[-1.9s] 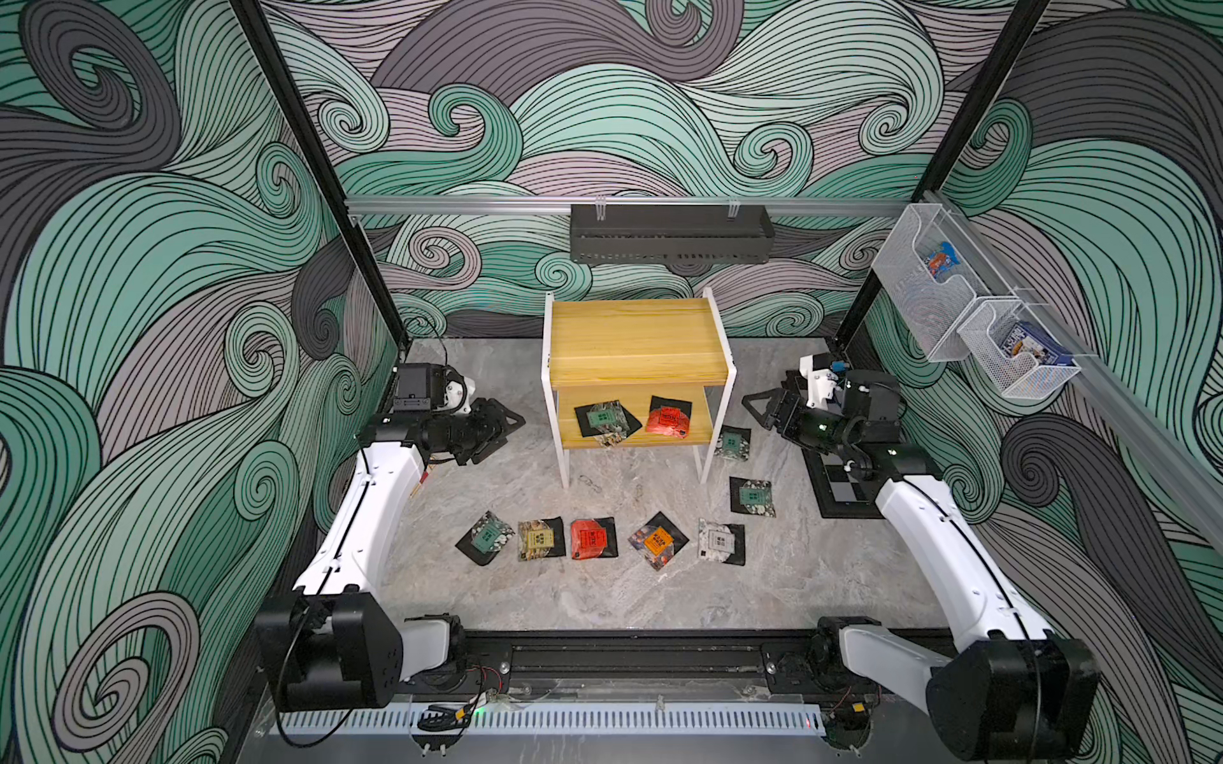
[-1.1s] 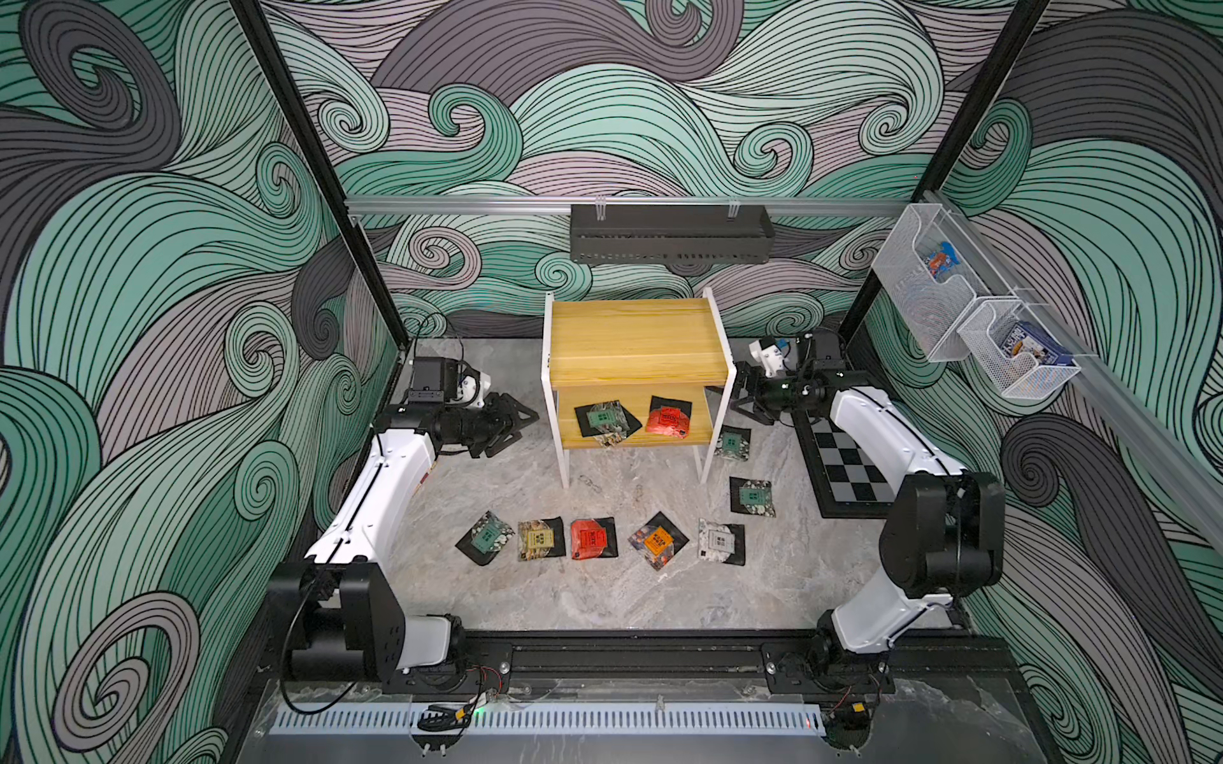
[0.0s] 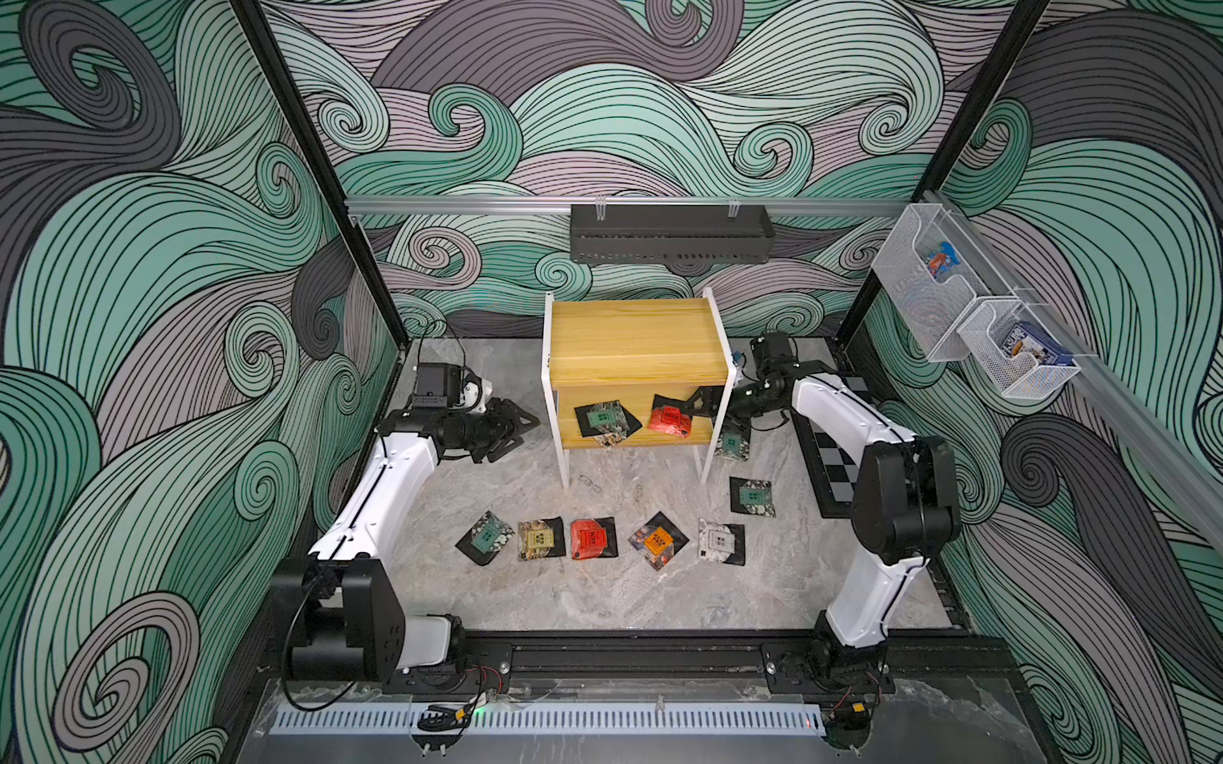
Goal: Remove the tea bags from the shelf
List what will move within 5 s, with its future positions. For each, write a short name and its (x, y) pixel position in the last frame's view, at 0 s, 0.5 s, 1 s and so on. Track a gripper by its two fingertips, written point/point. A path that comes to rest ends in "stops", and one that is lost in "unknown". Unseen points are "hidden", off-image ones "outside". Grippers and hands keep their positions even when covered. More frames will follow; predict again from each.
red tea bag: (671, 416) (695, 408) (708, 405) (720, 400) (745, 392) (751, 392) (744, 396) (736, 401) stops
robot's right gripper: (683, 411)/(701, 422) (708, 403)/(716, 409) (718, 403)/(719, 404) (735, 389)/(735, 389) (765, 379)/(765, 379) (770, 385)/(770, 385) (757, 397)/(757, 397) (749, 394)/(749, 394) (743, 397)/(752, 408) (753, 388)/(766, 402) (763, 392)/(780, 407)

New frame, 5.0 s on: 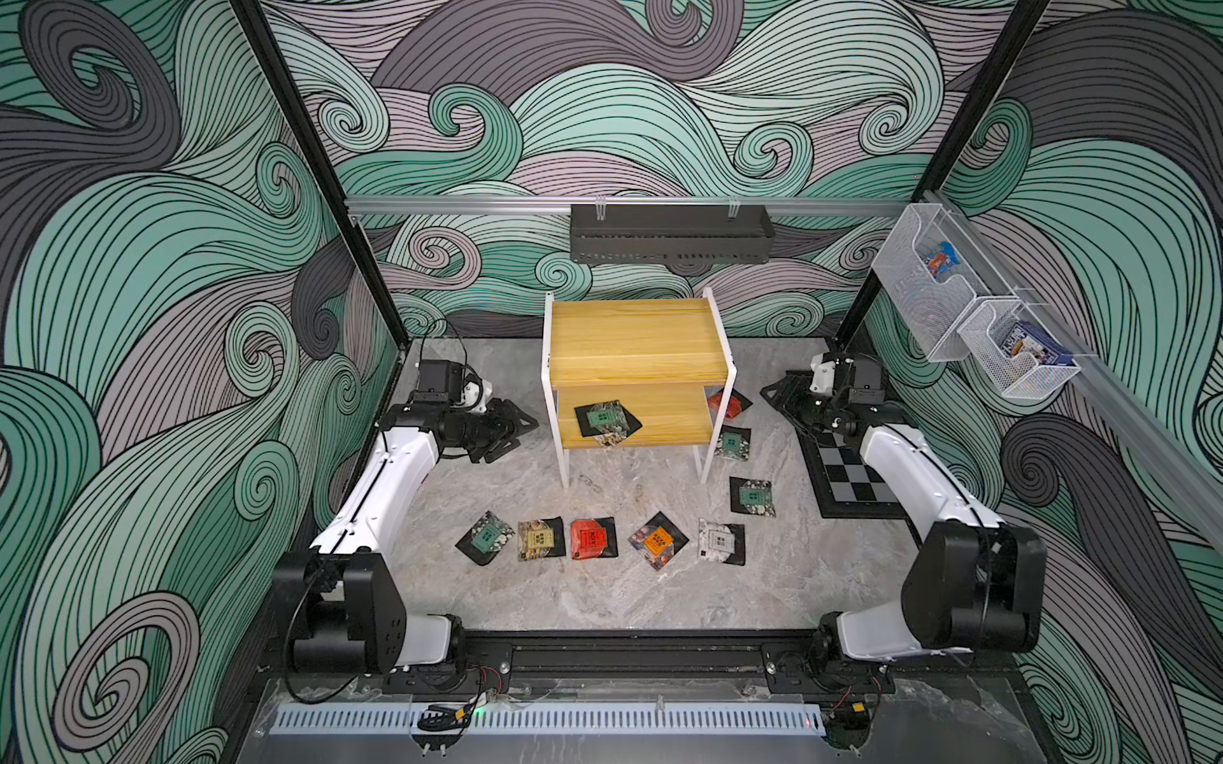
green tea bag: (604, 418) (604, 418) (604, 418) (604, 418) (602, 418) (596, 415) (585, 413) (573, 411) (543, 407) (508, 410) (491, 442)
robot's left gripper: (520, 441)/(537, 425) (525, 430)/(544, 410) (540, 429)/(558, 407) (559, 425)/(578, 405) (568, 432)/(586, 414) (563, 429)/(578, 415) (554, 420)/(564, 411) (551, 412)/(553, 410) (535, 403)/(535, 403) (496, 399)/(496, 399) (483, 435)/(483, 435)
robot's right gripper: (763, 392)/(780, 407) (760, 416)/(781, 428) (753, 445)/(775, 454) stops

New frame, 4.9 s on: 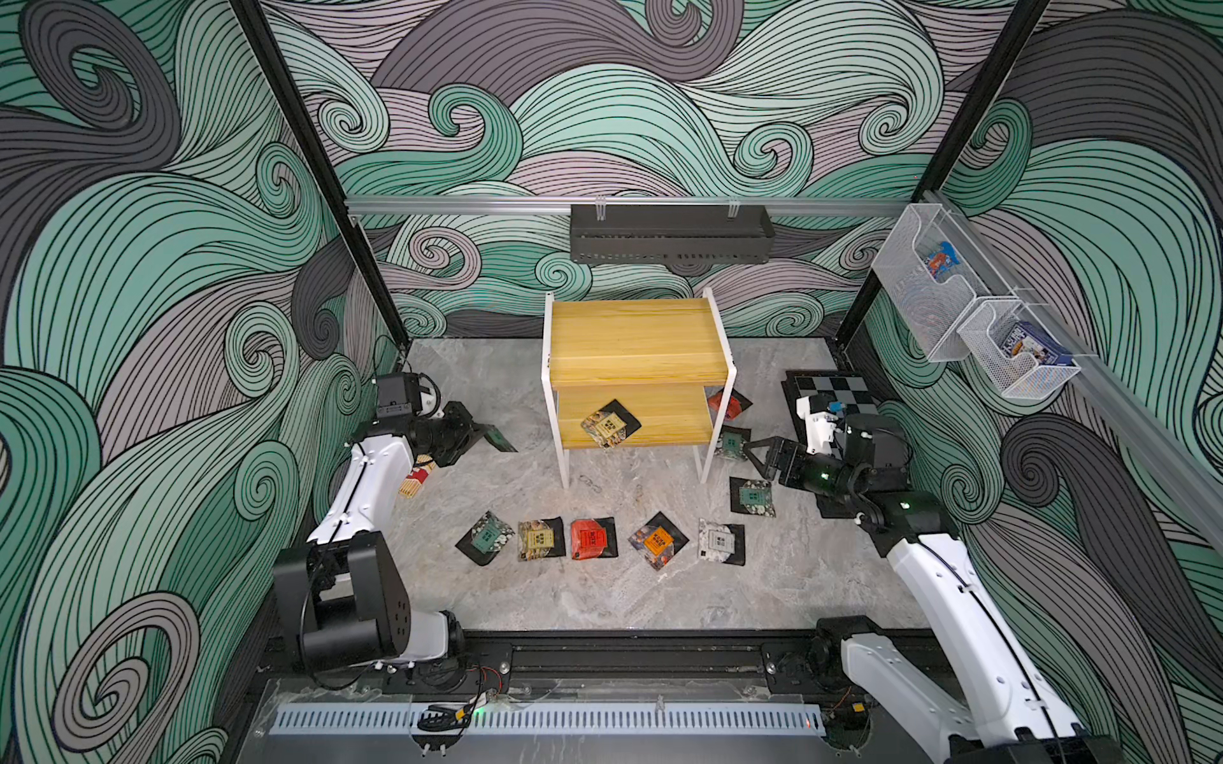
green tea bag: (493, 437) (485, 462) (485, 476) stops
robot's left gripper: (483, 430)/(483, 430) (478, 456)/(478, 456) (467, 479)/(470, 476) (458, 489)/(473, 475) (470, 467)/(489, 448) (502, 439)/(520, 420) (510, 434)/(528, 416) (511, 450)/(529, 432) (511, 458)/(529, 440) stops
robot's right gripper: (745, 447)/(771, 454) (745, 446)/(771, 453) (745, 447)/(770, 454) (744, 447)/(770, 454) (742, 447)/(769, 455) (728, 453)/(754, 453) (680, 500)/(700, 467) (636, 499)/(649, 455) (605, 472)/(613, 433) (602, 464)/(608, 431) (604, 453)/(609, 433)

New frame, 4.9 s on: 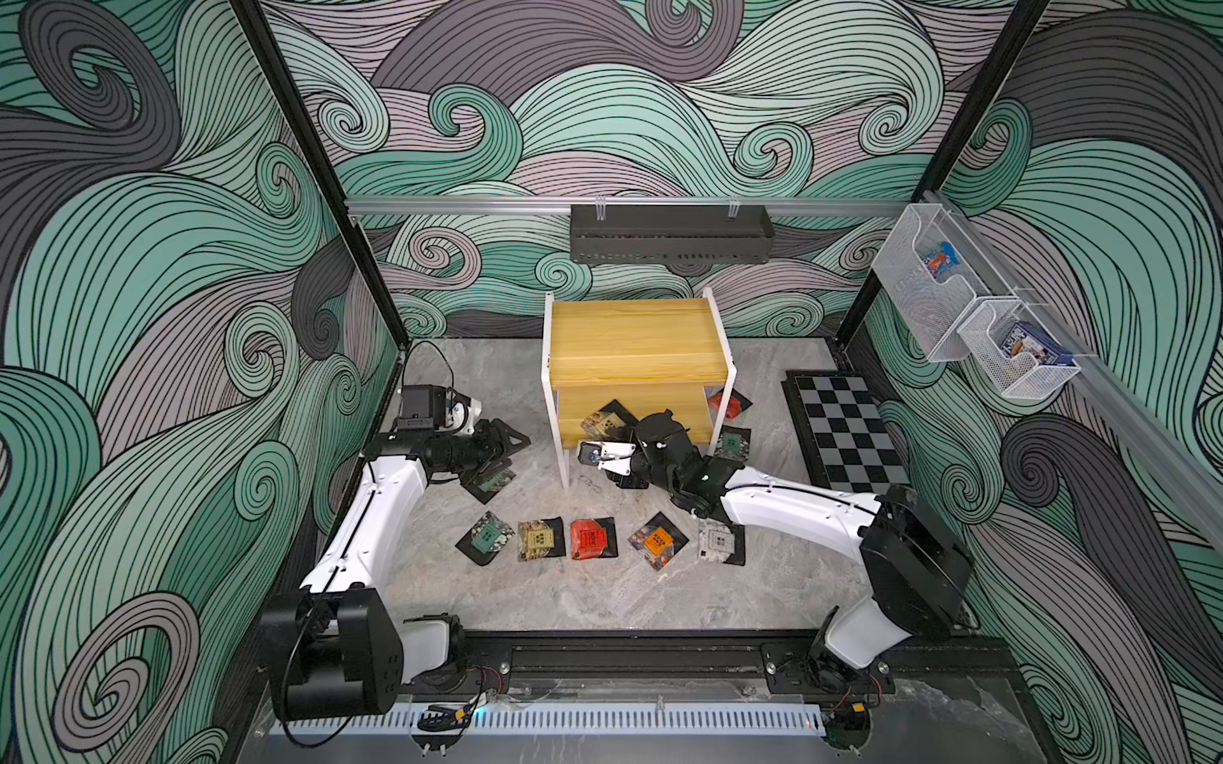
yellow tea bag: (611, 424) (610, 424) (613, 426) (620, 441) (613, 451) (596, 455) (590, 453) (577, 455) (534, 450) (493, 451) hidden
robot's left gripper: (512, 460)/(529, 442) (512, 460)/(529, 442) (510, 456)/(527, 439) (510, 443)/(528, 428) (533, 426)/(544, 418) (552, 435)/(559, 434) (568, 437)/(570, 439) (568, 435)/(568, 435) (528, 437)/(528, 437) (477, 424)/(477, 424) (467, 395)/(467, 395)
robot's right gripper: (604, 455)/(609, 432) (606, 447)/(608, 438) (613, 436)/(613, 435) (634, 444)/(635, 442) (629, 459)/(630, 456) (605, 443)/(606, 441) (593, 435)/(593, 433) (600, 427)/(606, 414) (650, 429)/(662, 411) (674, 441)/(690, 421) (697, 450)/(718, 429)

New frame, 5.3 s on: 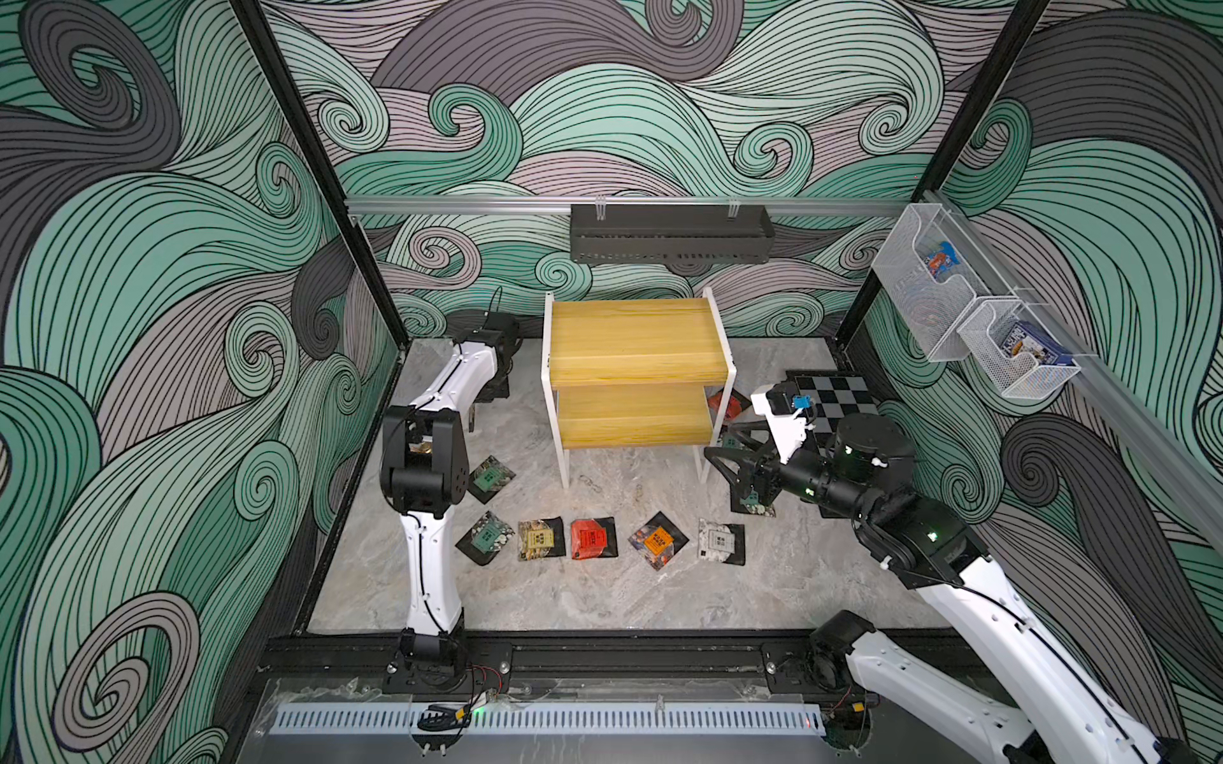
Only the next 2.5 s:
robot's left gripper: (473, 397)/(473, 397) (493, 401)/(500, 401) (490, 389)/(511, 389) (476, 395)/(504, 390) (450, 386)/(498, 375) (436, 415)/(482, 407)
robot's right gripper: (706, 450)/(729, 429) (709, 453)/(733, 433) (705, 449)/(730, 429) (711, 438)/(741, 418) (756, 368)/(803, 369) (788, 416)/(836, 426)

